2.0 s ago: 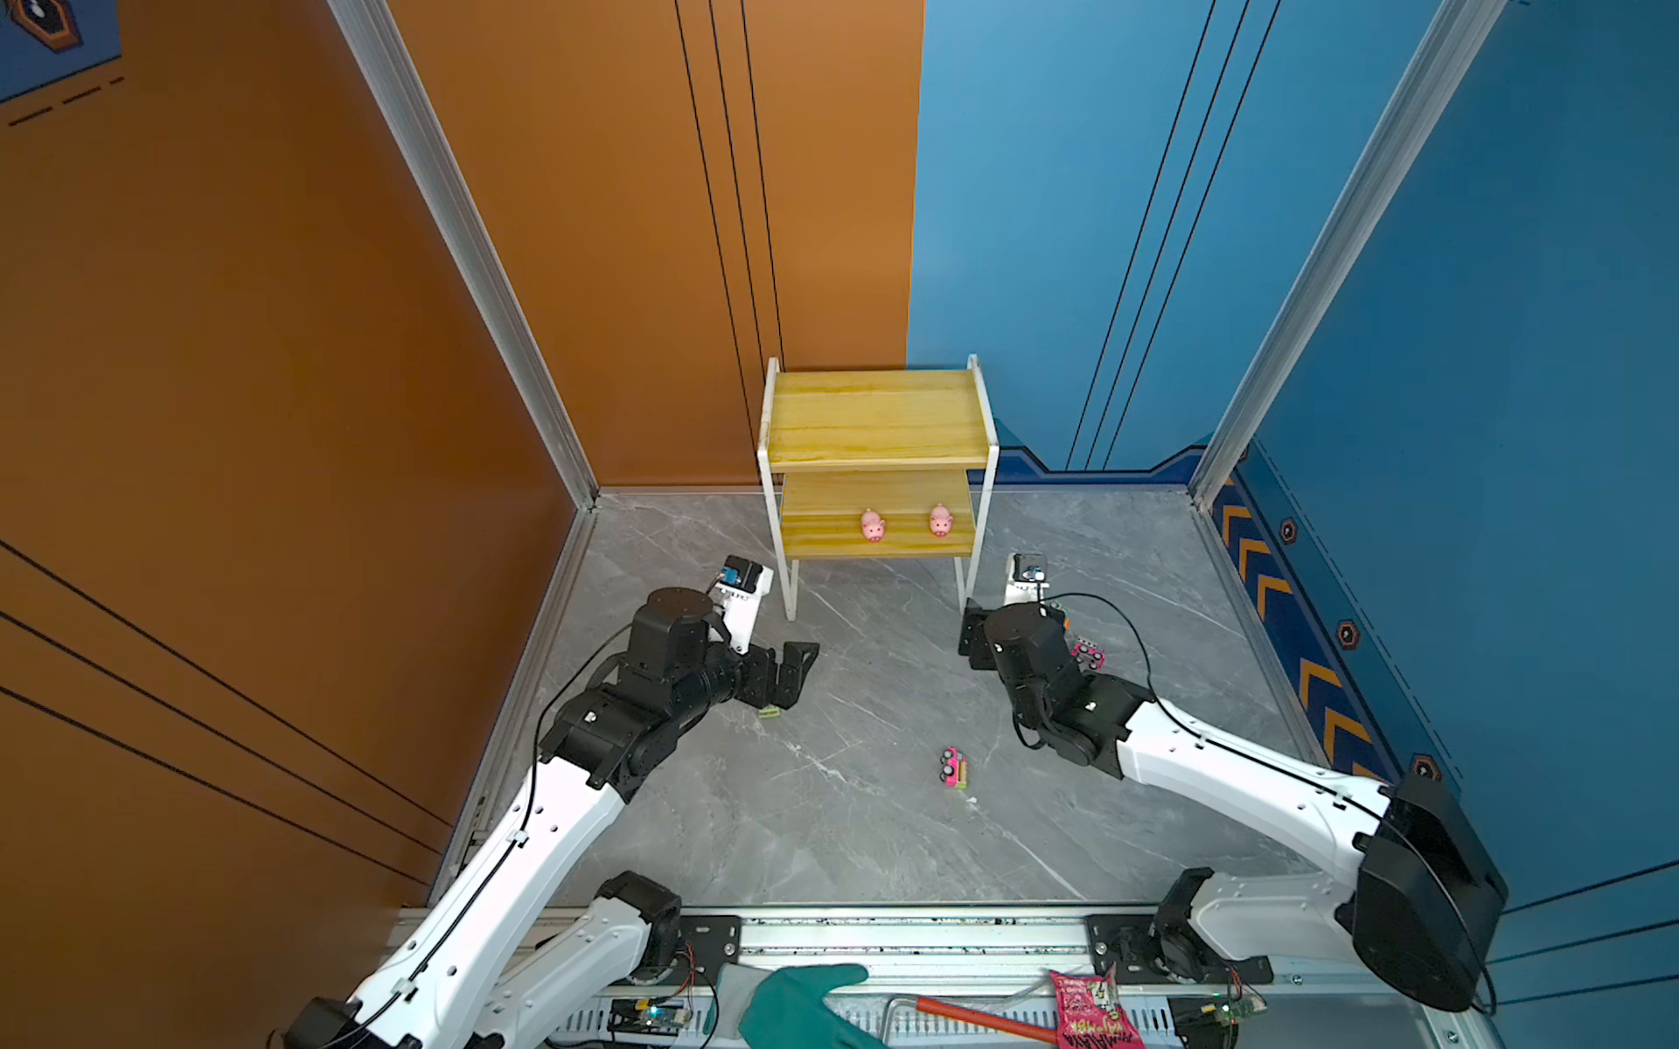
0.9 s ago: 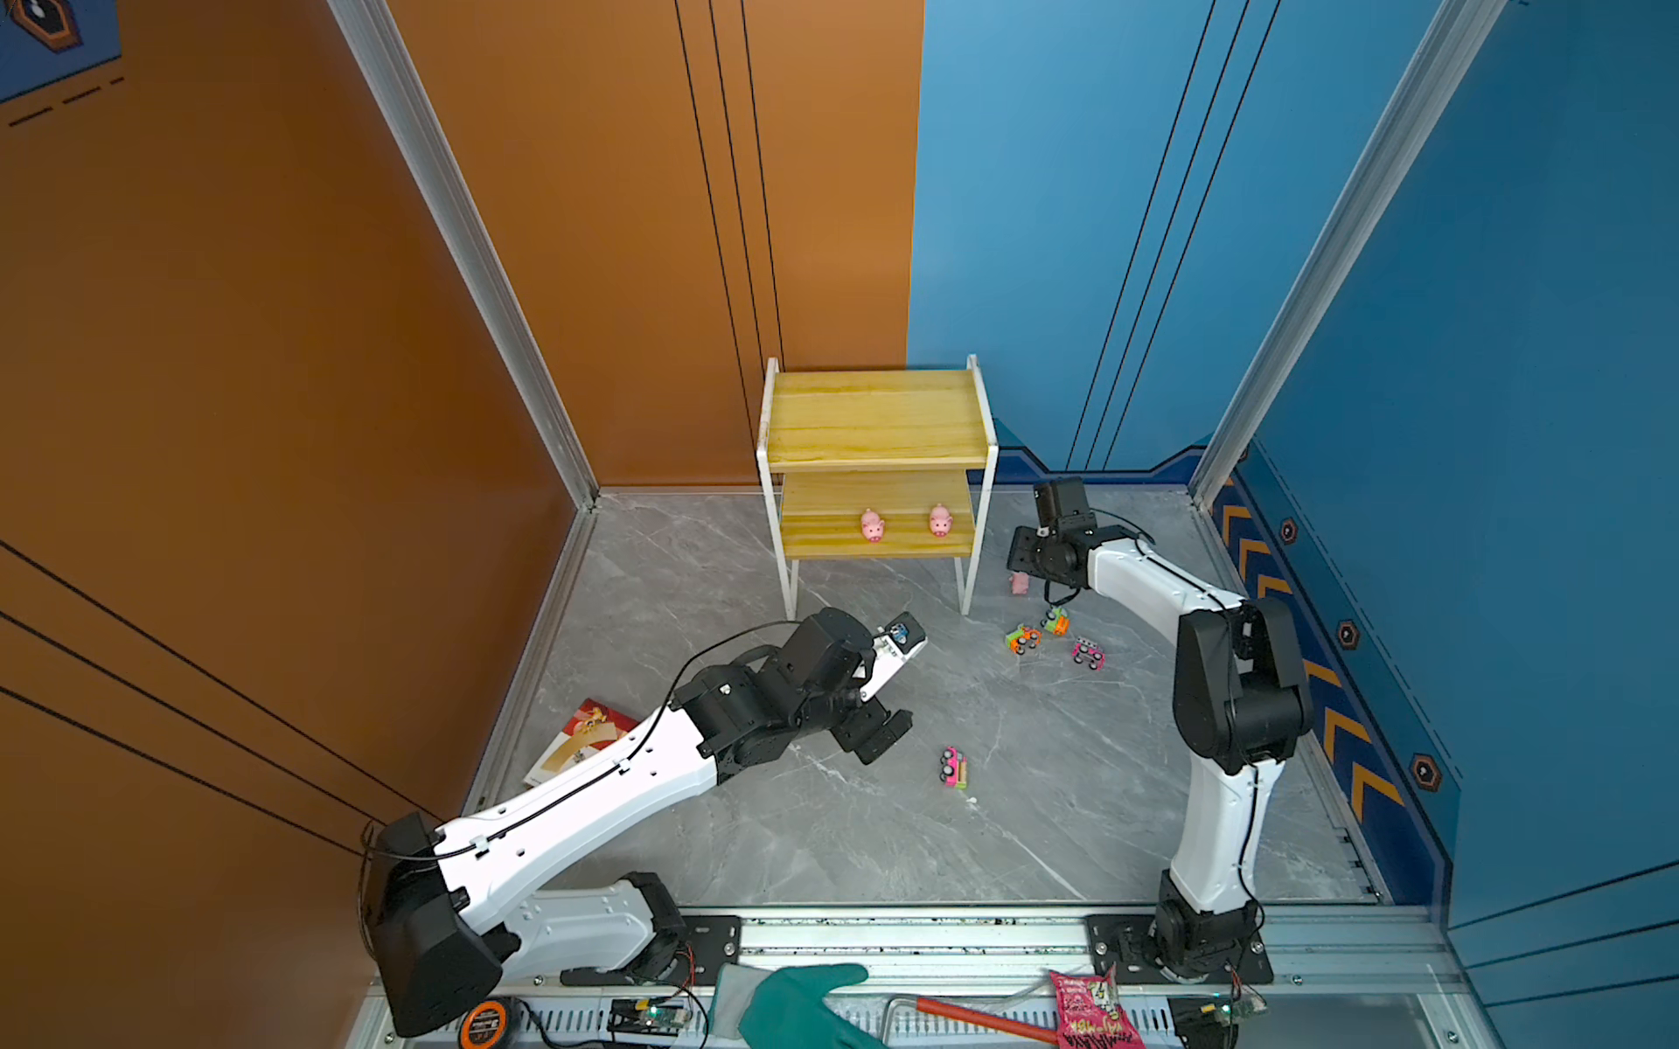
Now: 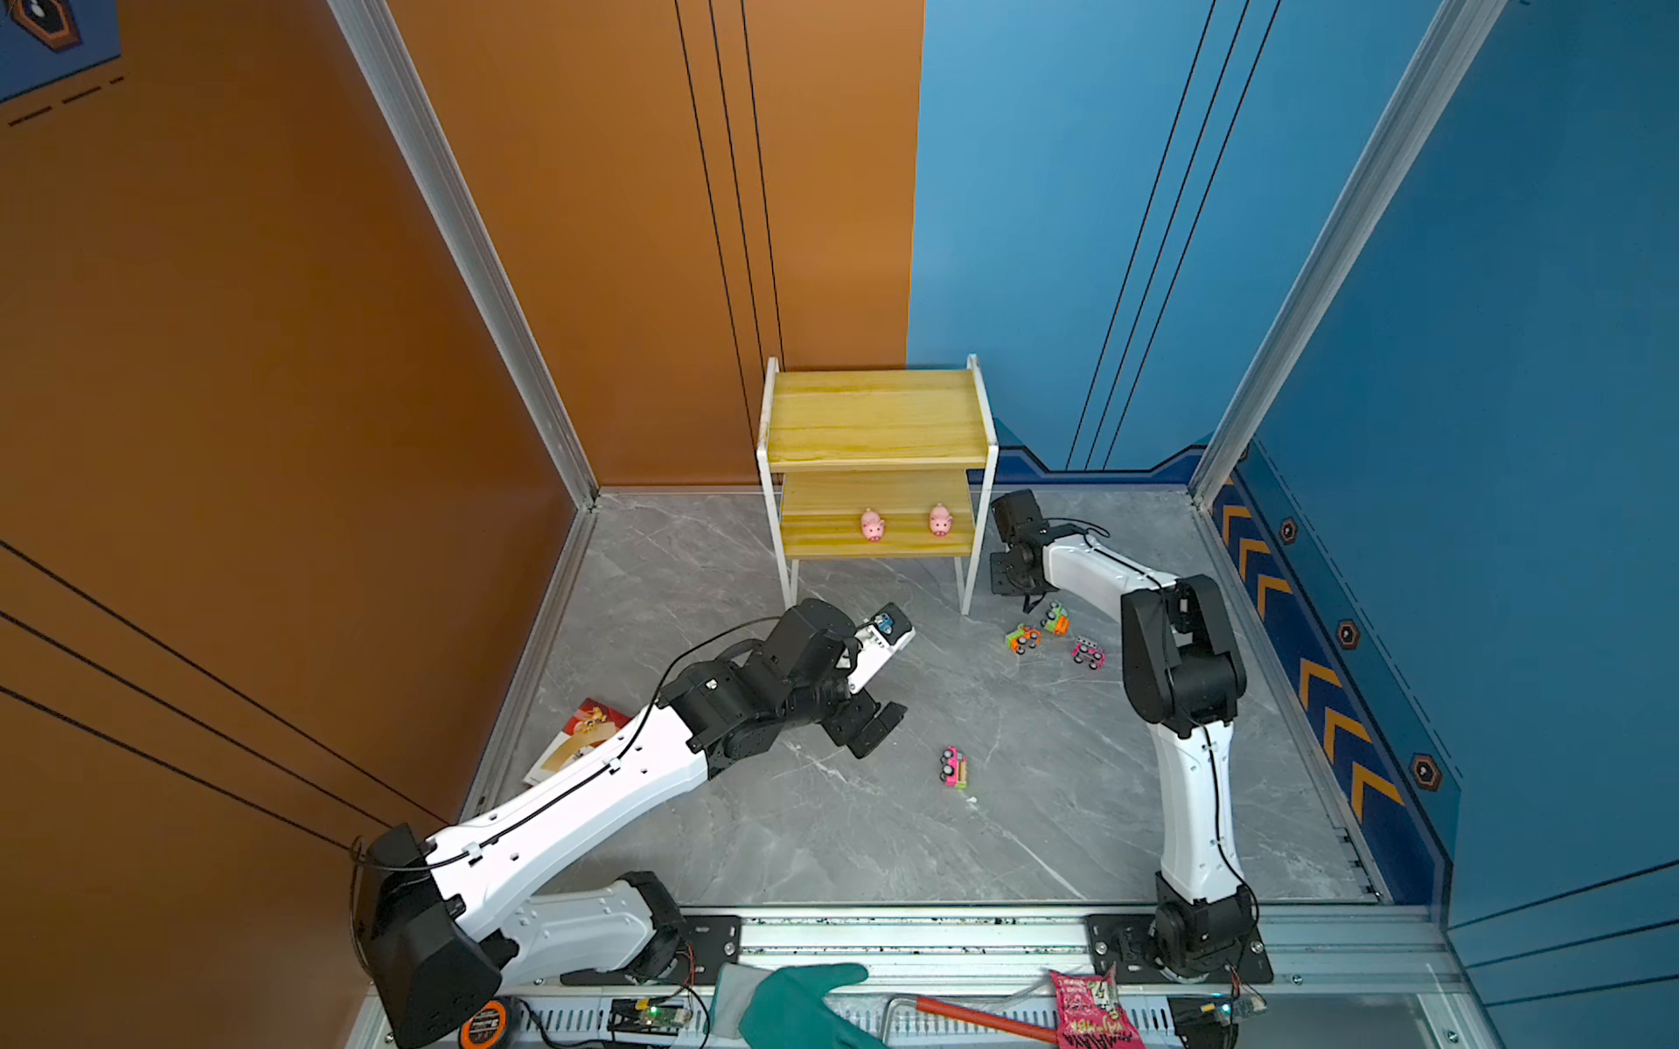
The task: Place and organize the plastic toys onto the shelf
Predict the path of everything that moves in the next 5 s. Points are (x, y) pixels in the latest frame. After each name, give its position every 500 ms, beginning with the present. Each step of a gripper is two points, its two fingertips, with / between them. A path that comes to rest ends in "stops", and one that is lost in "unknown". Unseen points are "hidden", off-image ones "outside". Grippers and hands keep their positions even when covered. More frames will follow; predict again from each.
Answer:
robot's left gripper: (854, 651)/(901, 710) (846, 640)/(897, 692) (778, 606)/(842, 631) (719, 648)/(777, 637) (724, 654)/(779, 639) (714, 660)/(774, 649) (801, 675)/(864, 700) (861, 664)/(903, 716) (875, 668)/(886, 732) (893, 662)/(892, 722) (897, 668)/(896, 710)
robot's right gripper: (1012, 580)/(1026, 580) (1051, 578)/(1063, 579) (992, 650)/(1004, 648) (894, 700)/(907, 697) (866, 696)/(880, 695) (886, 688)/(913, 687) (949, 669)/(982, 668) (984, 675)/(1020, 665) (982, 682)/(1015, 665) (964, 703)/(989, 677) (966, 698)/(991, 673)

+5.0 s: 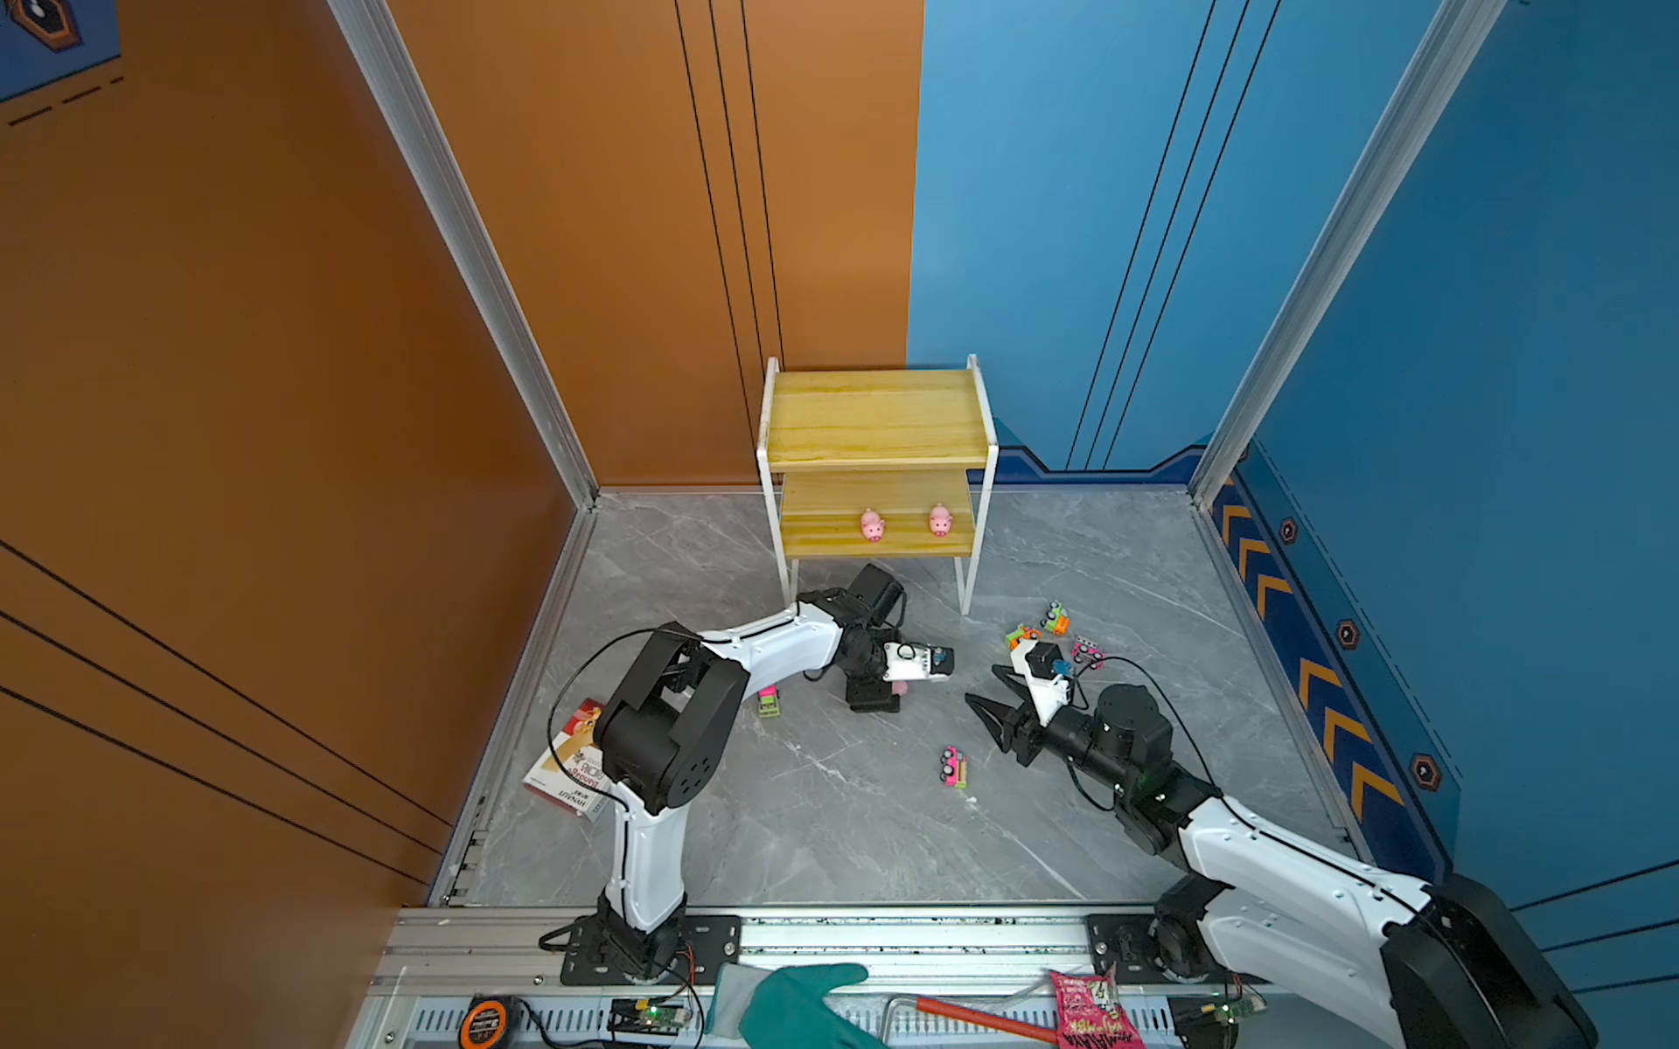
pink toy pig: (895, 682) hidden hidden hidden hidden (847, 682) (847, 682) hidden (850, 690) stops
robot's left gripper: (897, 669)/(896, 710) (891, 673)/(894, 695) (879, 654)/(897, 672) (851, 684)/(878, 691) (849, 673)/(881, 680) (780, 656)/(822, 653) (755, 667)/(795, 658) (760, 668)/(798, 660) (756, 658)/(791, 650) (755, 662)/(791, 654) (802, 688)/(843, 706)
robot's right gripper: (967, 697)/(991, 672) (968, 698)/(993, 673) (986, 679)/(1014, 659) (987, 679)/(1016, 660) (985, 681)/(1014, 663) (912, 694)/(938, 671) (837, 667)/(858, 653) (840, 670)/(851, 663) (853, 681)/(861, 676) (873, 704)/(882, 699) (920, 686)/(939, 676)

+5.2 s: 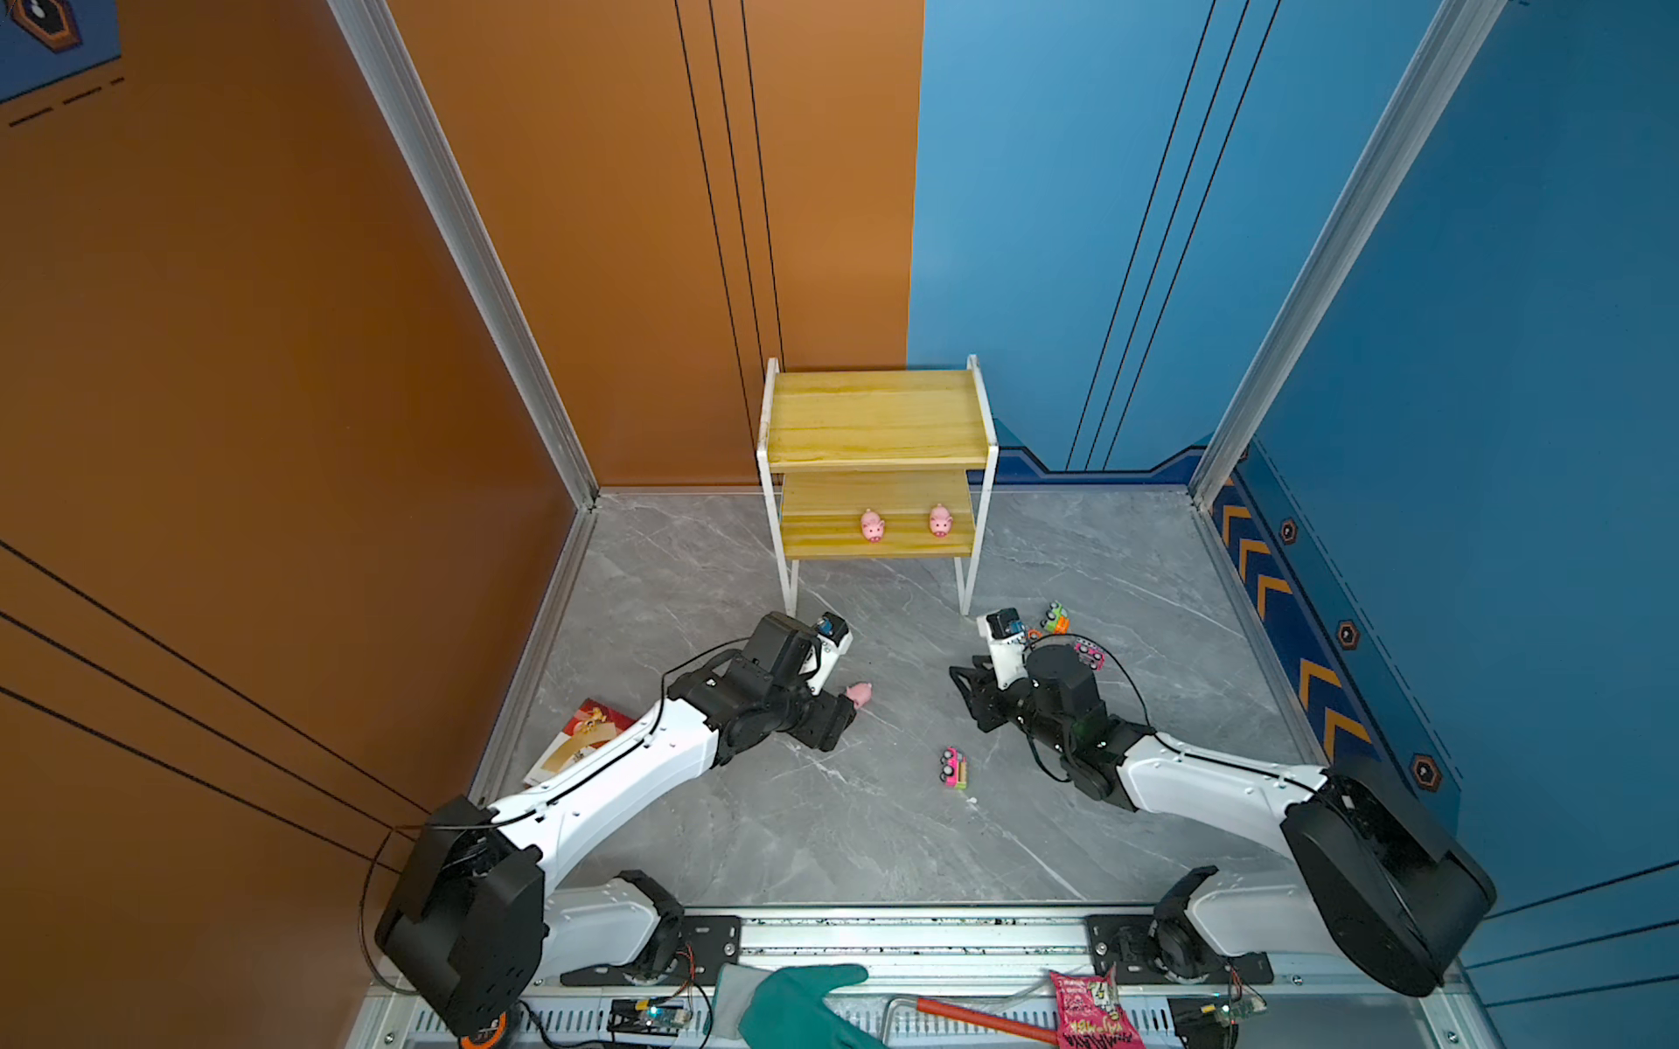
robot's left gripper: (813, 692)/(854, 717) (842, 703)/(876, 739) (836, 676)/(869, 705) (845, 694)/(868, 714) (851, 695)/(865, 708) (857, 684)/(868, 692) (826, 595)/(842, 599) (810, 552)/(826, 553) (812, 545)/(829, 547) stops

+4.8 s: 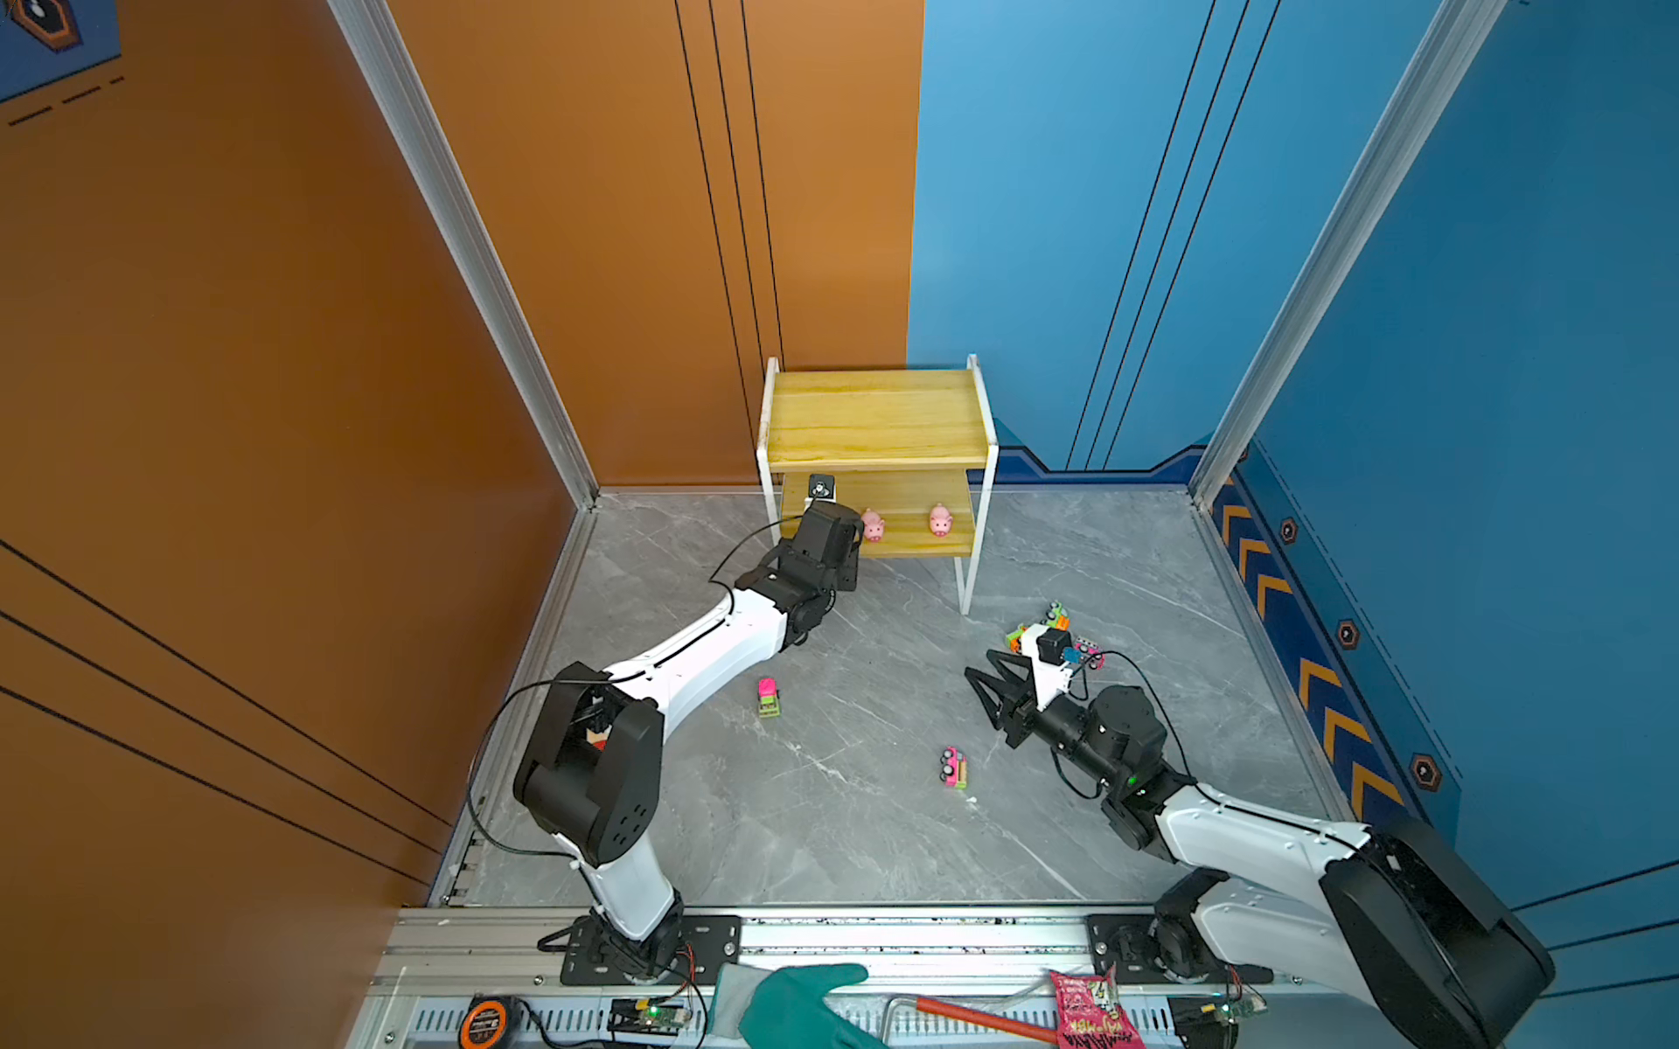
robot's left gripper: (815, 542)/(831, 543) (820, 536)/(836, 537) (821, 532)/(837, 532) (812, 533)/(842, 533) (812, 534)/(849, 535) (807, 542)/(850, 545) (798, 557)/(862, 566) (742, 598)/(814, 607) (670, 588)/(741, 580) (663, 596)/(733, 586) (651, 598)/(720, 583)
robot's right gripper: (966, 672)/(986, 656) (958, 679)/(978, 661) (958, 679)/(978, 662) (958, 680)/(978, 662) (958, 680)/(978, 662) (958, 680)/(978, 662) (954, 683)/(975, 664) (916, 694)/(944, 668) (817, 697)/(852, 671) (744, 711)/(783, 692) (755, 700)/(788, 688)

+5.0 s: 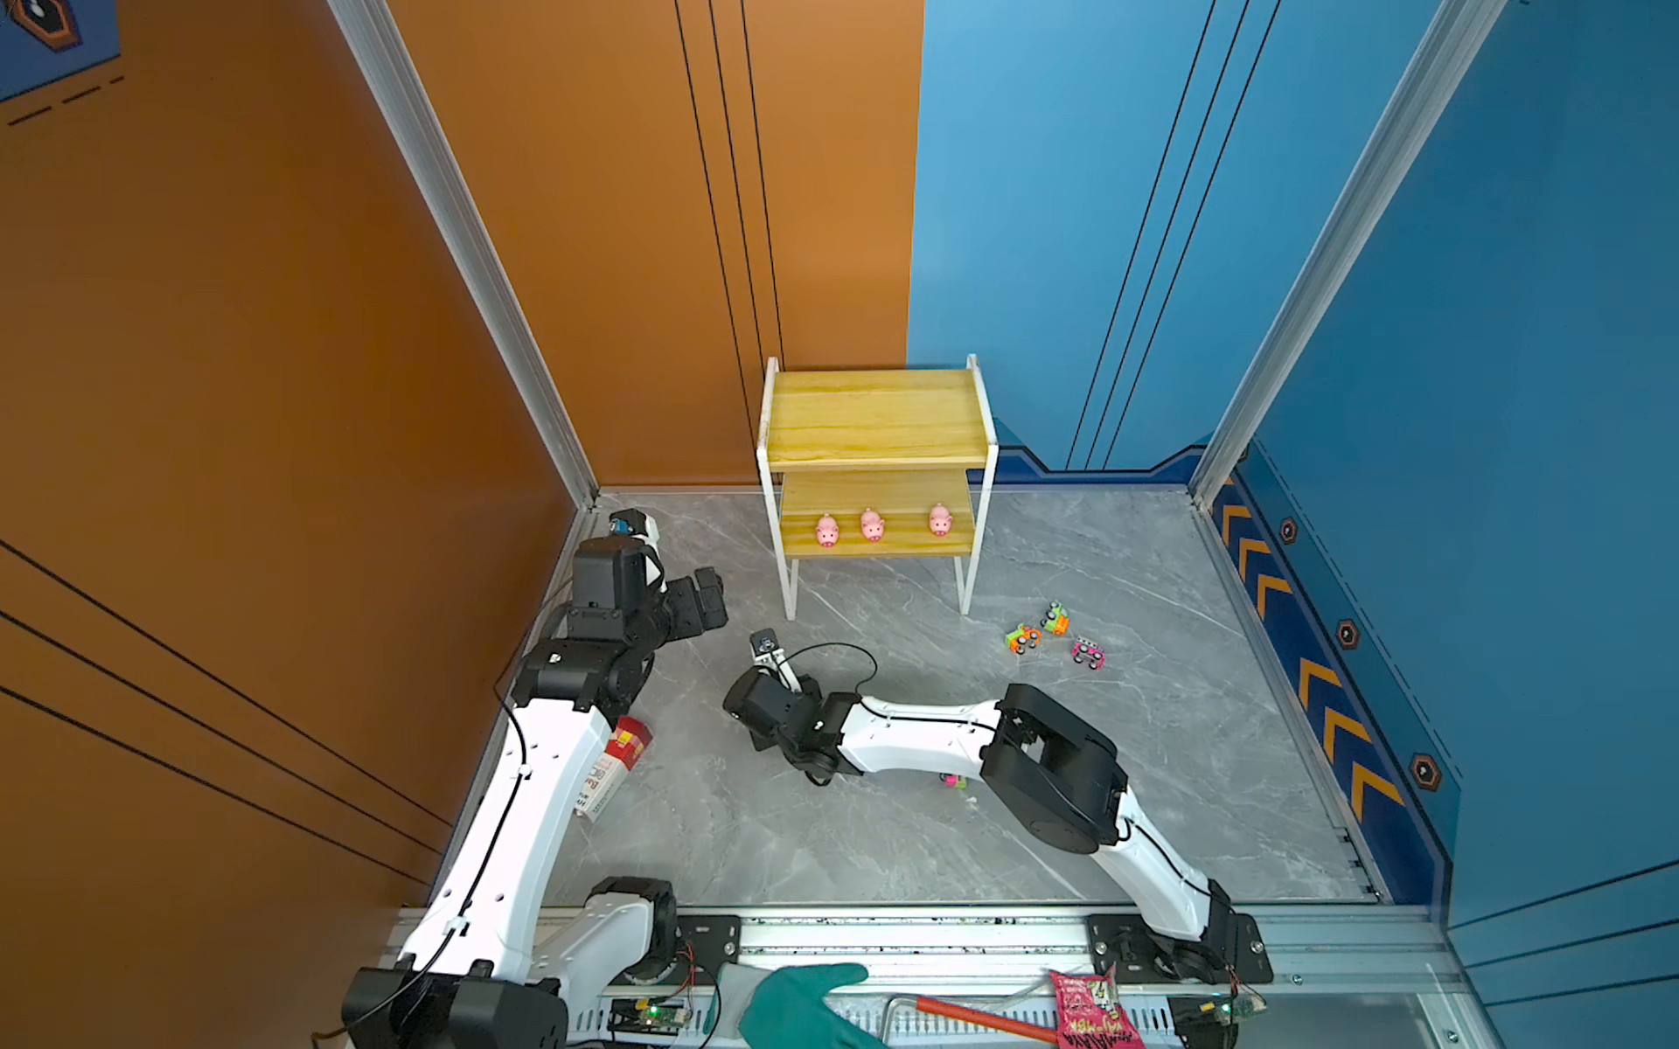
pink and green toy truck: hidden hidden hidden (805, 632) (905, 467) (922, 432) (935, 412) (944, 412) (944, 414) hidden hidden
robot's left gripper: (651, 598)/(720, 583) (651, 599)/(720, 583) (651, 600)/(720, 585) (635, 611)/(704, 591) (639, 601)/(710, 583) (743, 552)/(817, 578) (778, 573)/(842, 614) stops
robot's right gripper: (755, 700)/(788, 688) (756, 700)/(784, 691) (764, 703)/(782, 695) (795, 641)/(813, 632) (889, 475)/(910, 470) (917, 434)/(937, 430) (927, 418)/(948, 415) (938, 420)/(960, 417) (936, 422)/(958, 419) (931, 409)/(968, 405) (919, 400)/(965, 394)

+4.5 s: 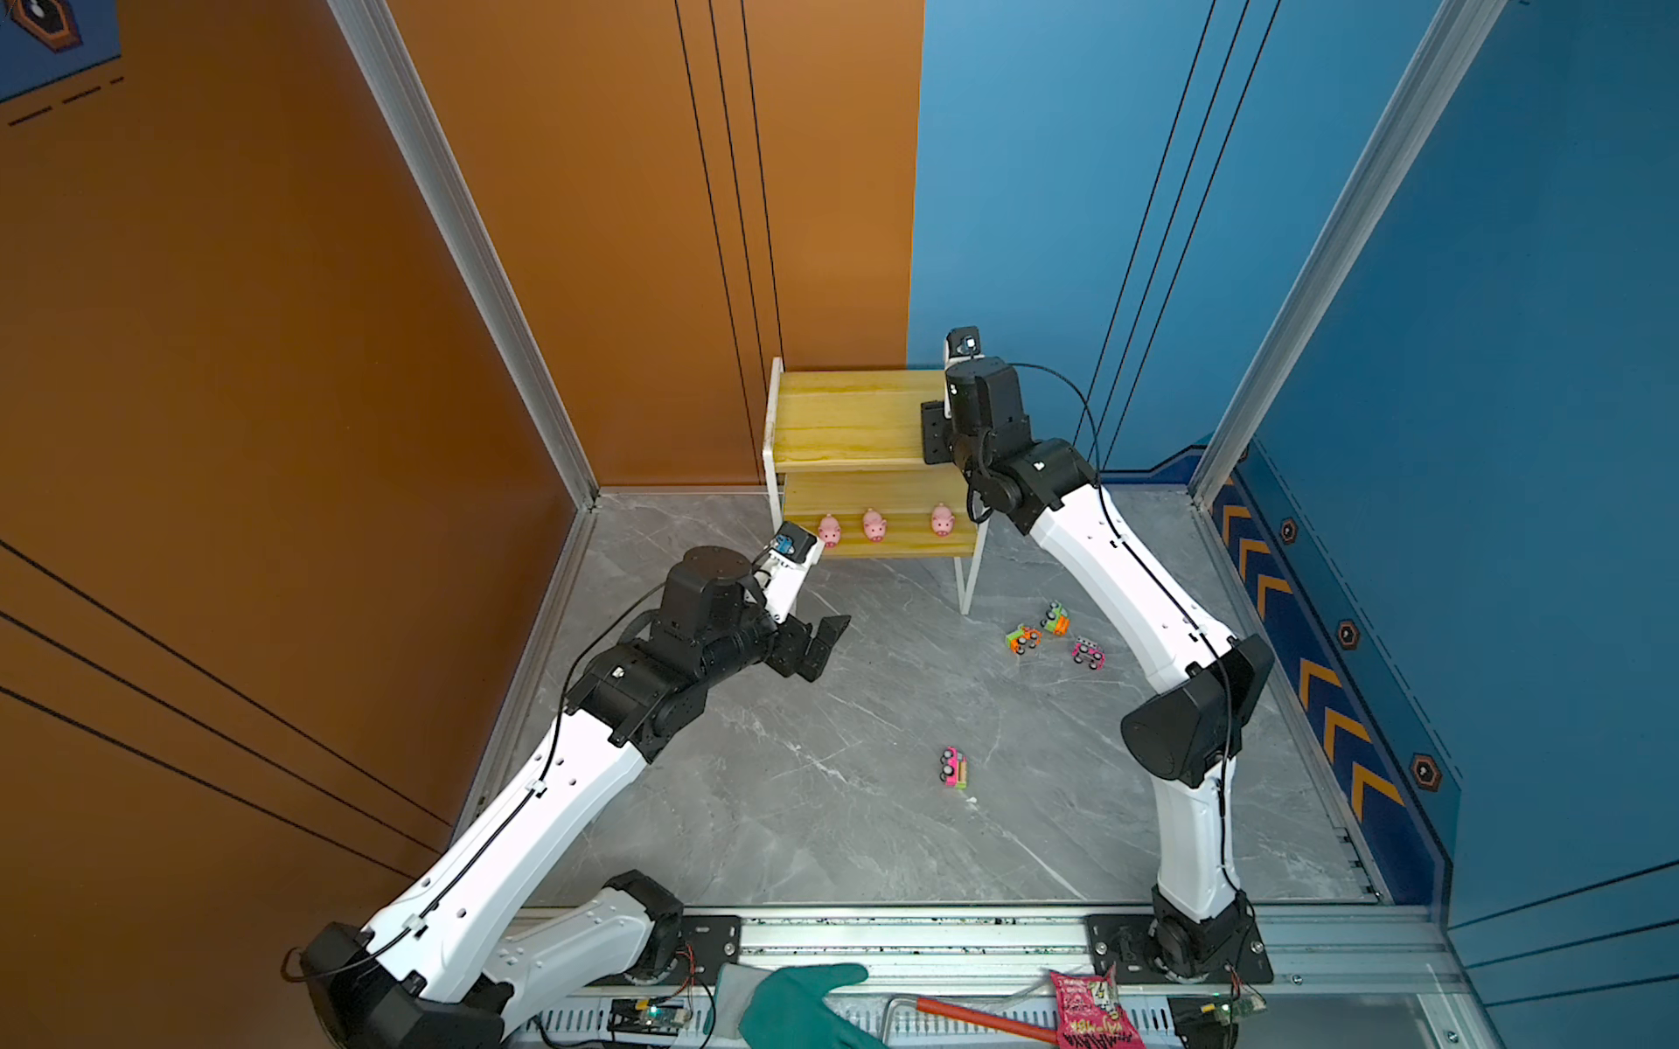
robot's left gripper: (785, 578)/(847, 620) (786, 579)/(848, 621) (787, 582)/(848, 623) (787, 582)/(848, 623) (787, 582)/(848, 623) (787, 582)/(848, 623) (787, 583)/(849, 623) (787, 583)/(849, 623) (786, 583)/(848, 623) (812, 599)/(873, 644) (844, 630)/(901, 676)
robot's right gripper: (931, 409)/(968, 405) (919, 400)/(965, 394) (914, 404)/(980, 390) (931, 406)/(996, 396) (928, 403)/(991, 396) (925, 407)/(986, 397) (930, 411)/(979, 401) (930, 411)/(979, 401) (927, 395)/(988, 383) (1058, 460)/(1127, 461) (1001, 681)/(1051, 678)

